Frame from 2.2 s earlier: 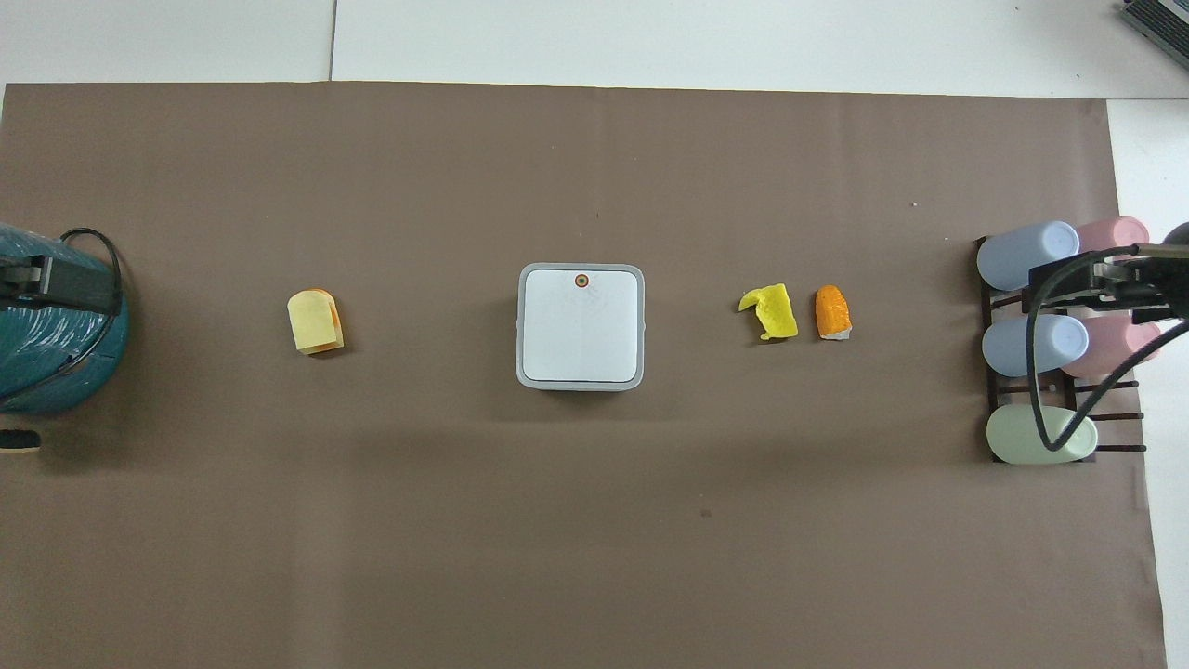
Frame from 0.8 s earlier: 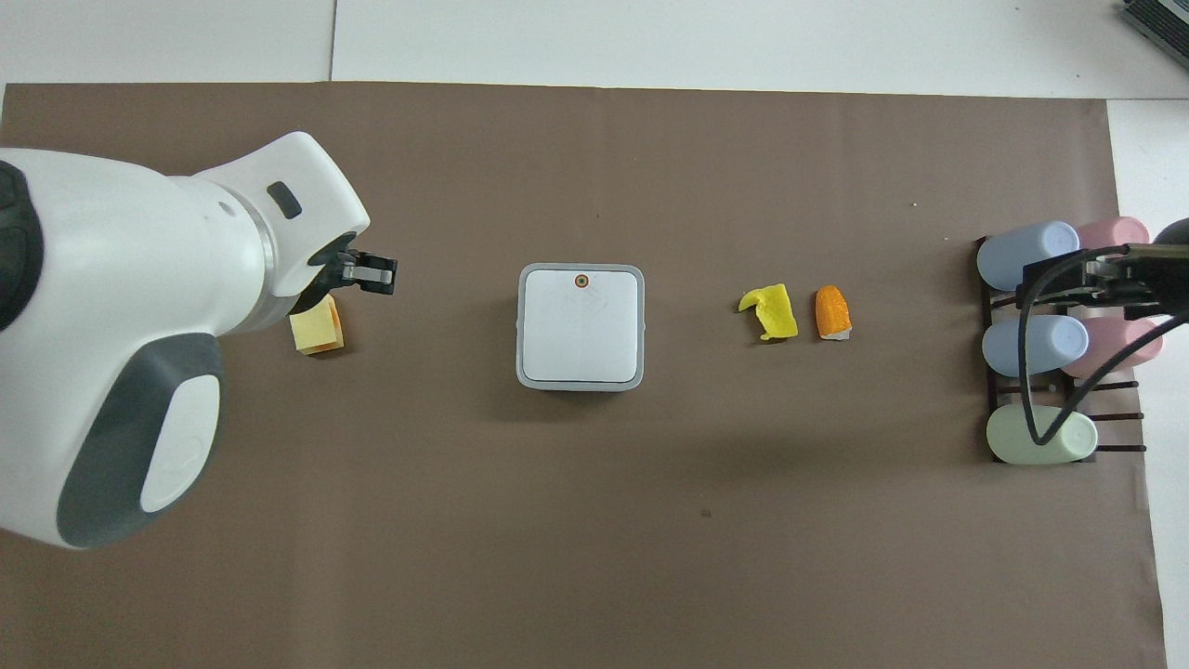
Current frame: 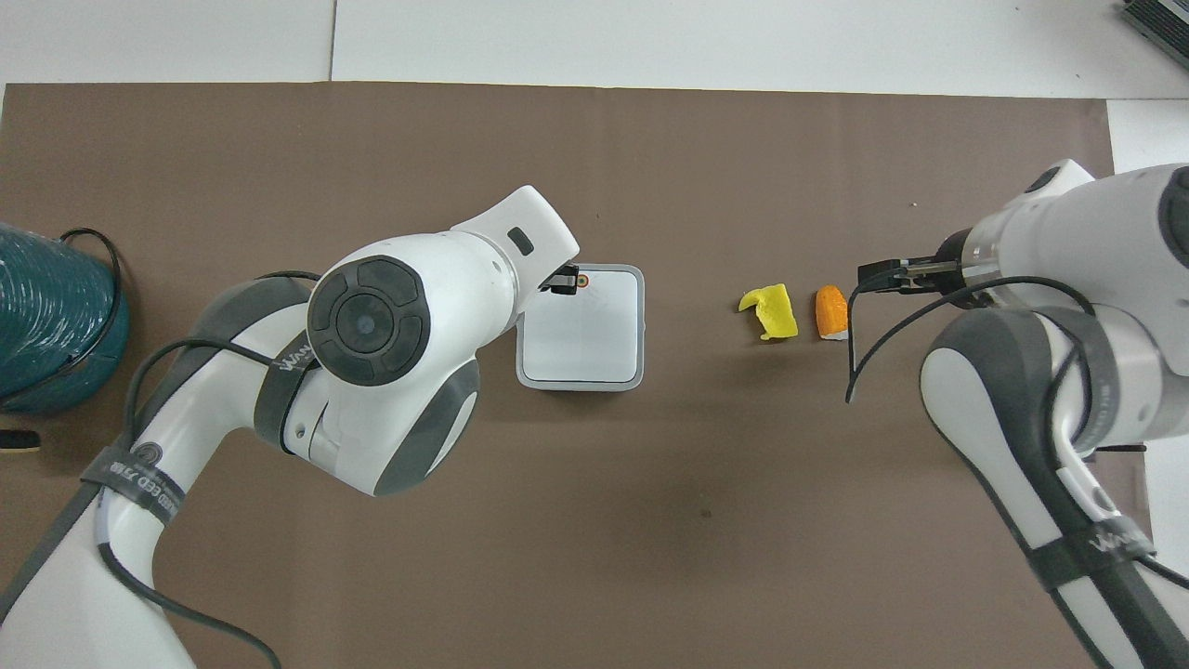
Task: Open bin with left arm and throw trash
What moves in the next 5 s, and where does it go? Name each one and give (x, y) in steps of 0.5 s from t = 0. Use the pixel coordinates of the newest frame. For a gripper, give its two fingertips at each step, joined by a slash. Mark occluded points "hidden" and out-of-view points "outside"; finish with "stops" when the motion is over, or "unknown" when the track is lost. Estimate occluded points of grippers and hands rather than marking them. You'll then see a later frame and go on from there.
pale yellow bread piece: hidden (316, 322) (316, 322) hidden hidden hidden (316, 322) (316, 322) (322, 320) (350, 293) (434, 267)
bright yellow scrap: (771, 310) (771, 310) (771, 310) (773, 310) (725, 285) (651, 284) (596, 316) (595, 333) stops
robot's left gripper: (533, 260)/(532, 260) (567, 274)/(566, 274) (578, 286)/(576, 286) (548, 322)/(547, 321) (445, 369)/(444, 369) (369, 314)/(349, 313) (309, 300)/(235, 299) (321, 309)/(253, 311) (332, 313)/(285, 318) (343, 292)/(337, 292) (415, 241)/(410, 241)
robot's right gripper: (945, 280)/(869, 283) (834, 281)/(768, 289) (814, 298)/(752, 308) (790, 307)/(764, 311) (751, 284)/(750, 284) (625, 279)/(624, 279) (613, 311)/(588, 307) (640, 301)/(573, 289) (828, 233)/(757, 229) (892, 274)/(827, 281) (871, 308)/(813, 320)

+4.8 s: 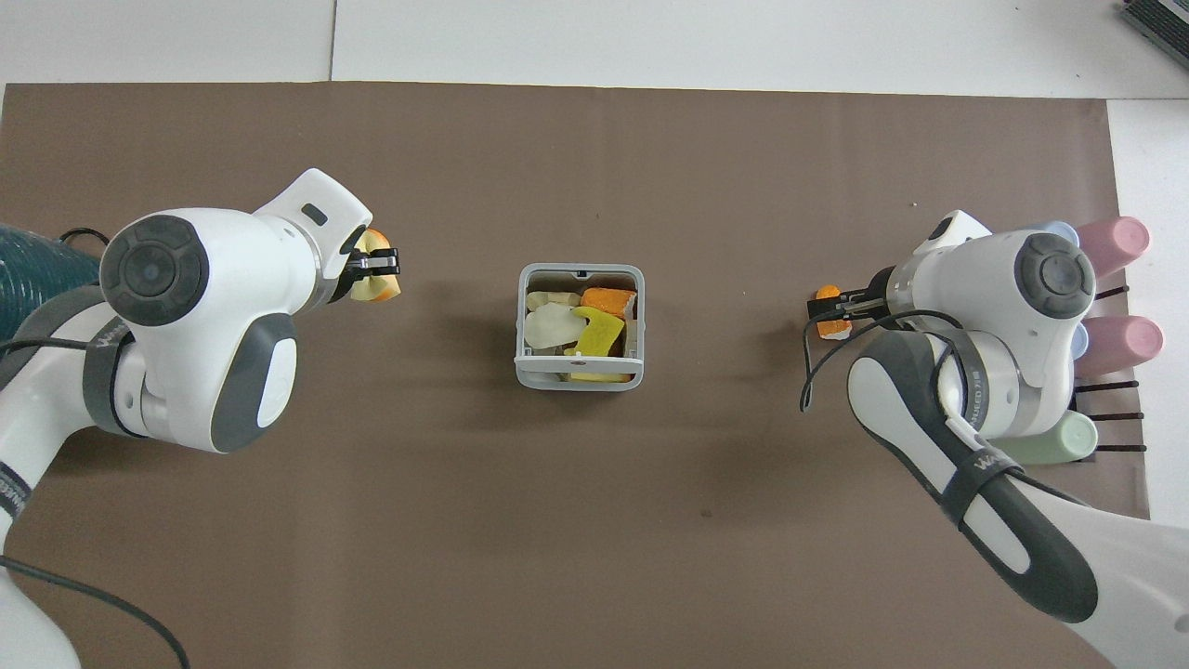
pale yellow bread piece: (373, 266) (498, 268) (562, 315) stops
orange and white scrap: (832, 312) (832, 312) (831, 293) (789, 267) (687, 280) (625, 303) (591, 316) (597, 308) (608, 295) stops
robot's left gripper: (368, 263)/(363, 263) (497, 261)/(492, 261) (572, 295)/(533, 295) (569, 305)/(492, 304) (413, 283)/(330, 288) (250, 273)/(158, 279) (173, 248)/(67, 252) (180, 240)/(75, 243) (134, 281)/(24, 283) (108, 289)/outside (108, 289)/outside
robot's right gripper: (879, 299)/(818, 309) (860, 309)/(816, 319) (843, 296)/(820, 300) (818, 264)/(792, 263) (686, 281)/(661, 272) (612, 307)/(589, 295) (607, 318)/(584, 306) (622, 324)/(573, 298) (645, 290)/(578, 261) (812, 207)/(734, 191) (1005, 229)/(909, 219)

